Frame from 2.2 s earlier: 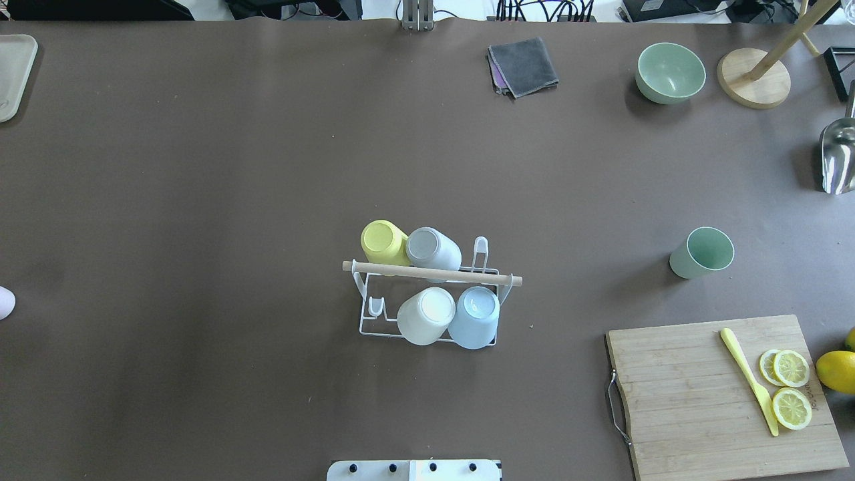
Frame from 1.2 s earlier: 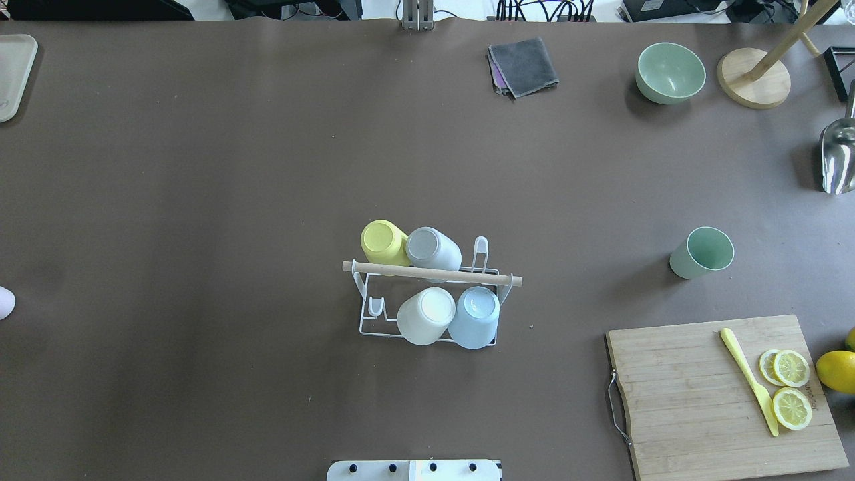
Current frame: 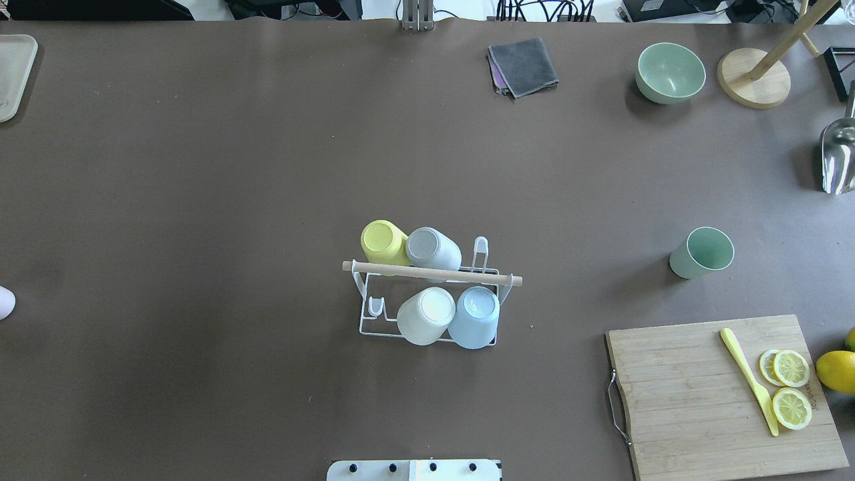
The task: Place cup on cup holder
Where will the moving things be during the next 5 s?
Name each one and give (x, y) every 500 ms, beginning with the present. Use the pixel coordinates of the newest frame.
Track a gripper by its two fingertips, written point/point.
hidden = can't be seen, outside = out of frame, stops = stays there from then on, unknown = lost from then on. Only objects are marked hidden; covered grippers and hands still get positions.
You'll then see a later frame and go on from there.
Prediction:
robot's right gripper: outside outside outside outside outside outside (840, 141)/outside (785, 147)/(836, 124) (733, 162)/(781, 133) (700, 193)/(744, 158) (684, 226)/(723, 189)

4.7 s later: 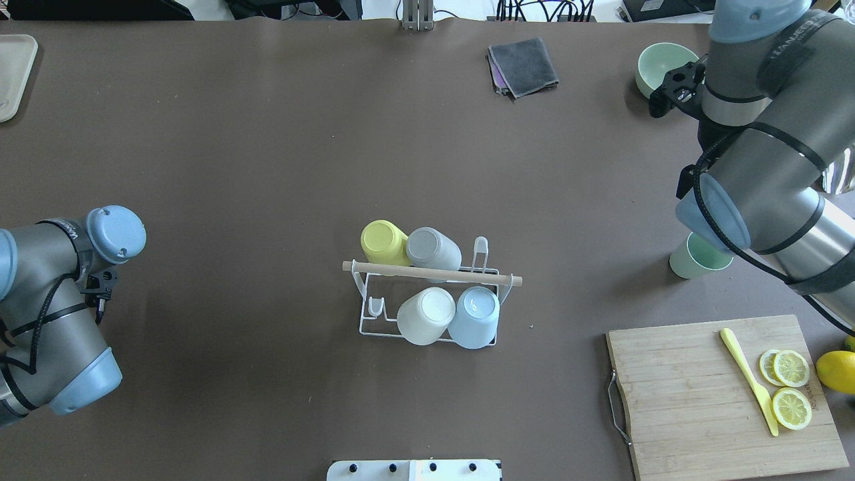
robot's right gripper: (697, 206)/(739, 170) (674, 227)/(712, 189) (660, 226)/(692, 188) (654, 233)/(683, 197) (654, 242)/(682, 206) (667, 252)/(694, 216) (676, 257)/(702, 220) (685, 269)/(710, 231) (691, 276)/(714, 238) stops

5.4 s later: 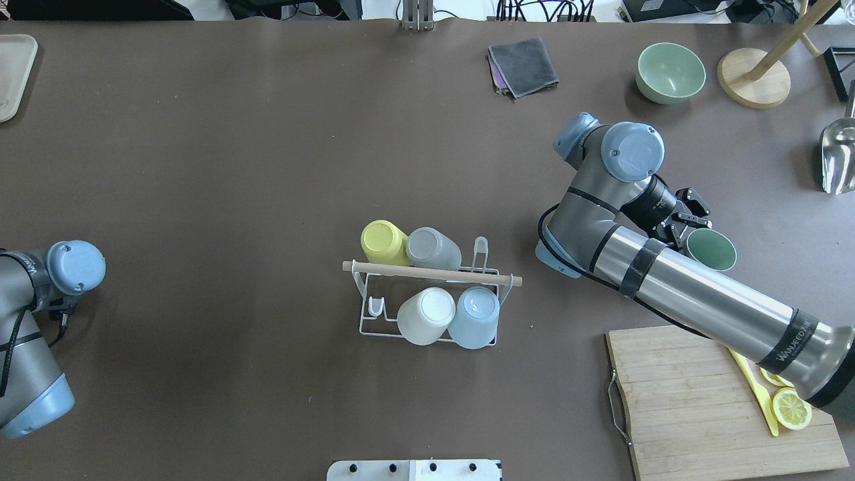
green cup: (704, 254) (716, 236) (716, 231) hidden hidden (585, 153) (566, 134) (574, 116) (572, 102) (559, 121) (538, 162)
pale pink cup: hidden hidden hidden hidden hidden hidden (5, 170) (28, 149) (62, 148) (80, 148) (89, 144)
robot's left gripper: outside outside outside outside outside outside outside (8, 132)/(12, 174) (62, 135)/(68, 176) (76, 132)/(86, 172) (86, 130)/(103, 168)
robot's right gripper: (698, 274)/(715, 245) (707, 260)/(724, 229) (696, 245)/(714, 213) (686, 225)/(705, 195) (639, 197)/(657, 169) (580, 172)/(598, 146) (559, 154)/(575, 127) (563, 137)/(578, 110) (561, 117)/(575, 89) (533, 160)/(541, 126) (526, 198)/(526, 158)

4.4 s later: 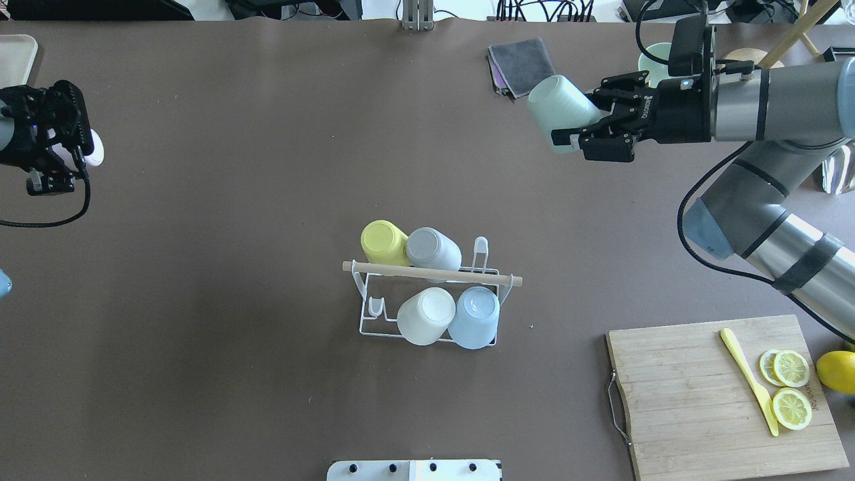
green cup: (564, 112) (543, 153) (518, 188) (495, 206) (491, 207) (487, 208) (482, 216) (482, 221) (487, 225) (490, 234) (489, 245)
pale pink cup: (77, 148) (87, 145) (121, 158) (186, 201) (217, 245) (251, 286) (320, 291) (365, 303) (372, 313) stops
robot's left gripper: (74, 132)/(83, 173) (82, 131)/(98, 170) (118, 132)/(134, 172) (213, 190)/(221, 235) (251, 248)/(253, 300) (307, 261)/(307, 315) (366, 267)/(364, 320) (392, 274)/(390, 326) (399, 292)/(396, 343) (398, 284)/(398, 333) (398, 281)/(398, 330)
robot's right gripper: (540, 148)/(550, 116) (527, 193)/(529, 154) (509, 213)/(508, 172) (483, 228)/(488, 187) (478, 224)/(487, 184) (470, 229)/(482, 189) (468, 233)/(481, 194) (465, 241)/(477, 203) (471, 245)/(484, 207) (472, 247)/(484, 209) (474, 256)/(491, 203)

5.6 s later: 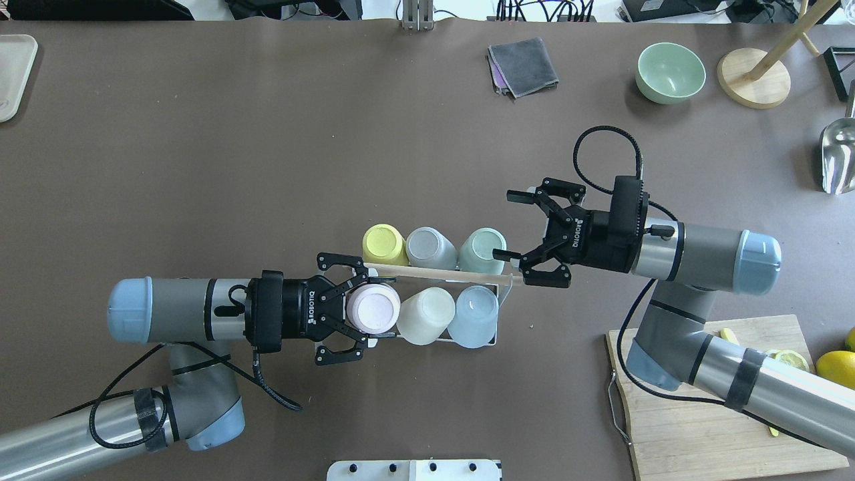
robot's left gripper: (396, 282)/(396, 330) (397, 283)/(397, 330) (397, 281)/(397, 328) (392, 274)/(393, 337) (393, 273)/(393, 336) (391, 255)/(393, 321) (353, 223)/(360, 286) (290, 184)/(305, 240) (190, 171)/(215, 219) (63, 172)/(101, 204) outside
robot's right gripper: (507, 250)/(520, 197) (625, 252)/(630, 204) (723, 232)/(739, 200) (822, 191)/outside outside outside outside outside outside outside outside

